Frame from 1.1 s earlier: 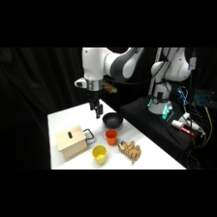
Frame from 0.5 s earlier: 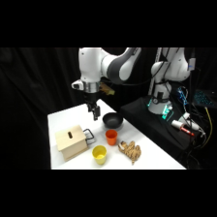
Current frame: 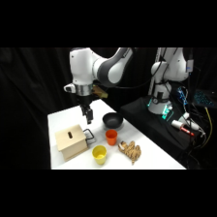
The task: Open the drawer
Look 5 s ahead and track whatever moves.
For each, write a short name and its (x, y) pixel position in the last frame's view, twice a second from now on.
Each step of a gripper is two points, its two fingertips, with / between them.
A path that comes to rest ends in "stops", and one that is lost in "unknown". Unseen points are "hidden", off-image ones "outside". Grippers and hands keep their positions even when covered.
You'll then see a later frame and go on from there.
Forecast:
wooden drawer with red front and black handle: (73, 143) (73, 143) (73, 143) (73, 143) (73, 143) (73, 143) (73, 143) (75, 142) (78, 140) (83, 138) (85, 137)
gripper: (84, 115)/(89, 123) (87, 122)/(93, 131) (88, 128)/(94, 136) (88, 131)/(94, 140) (87, 134)/(93, 143) (86, 136)/(92, 145) (87, 136)/(92, 145) (89, 135)/(95, 143) (94, 131)/(99, 139) (97, 127)/(102, 135) (99, 126)/(103, 134)

